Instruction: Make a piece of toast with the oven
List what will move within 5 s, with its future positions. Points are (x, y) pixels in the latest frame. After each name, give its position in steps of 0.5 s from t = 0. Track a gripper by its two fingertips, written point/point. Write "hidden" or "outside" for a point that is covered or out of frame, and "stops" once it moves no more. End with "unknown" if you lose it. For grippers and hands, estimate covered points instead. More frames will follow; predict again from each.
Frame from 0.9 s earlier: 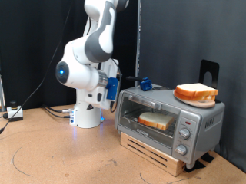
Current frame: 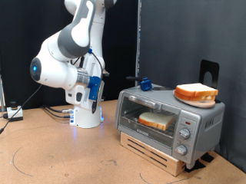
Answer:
gripper: (103, 97)/(108, 77) (100, 106)/(106, 85) (111, 102)/(114, 80) (122, 115)/(127, 93) (130, 117)/(133, 94) (141, 132)/(146, 108) (146, 134)/(149, 111) (154, 151)/(158, 128) (156, 149)/(157, 126) (162, 157)/(163, 135) (170, 163)/(171, 141)

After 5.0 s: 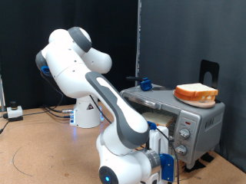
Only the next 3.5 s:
gripper: (170, 163)/(171, 141) (177, 163)/(178, 141) (180, 160)/(181, 140) (181, 154)/(181, 146) (180, 152)/(180, 150) (181, 152)/(180, 149) (181, 152)/(180, 149) (183, 153)/(181, 147)

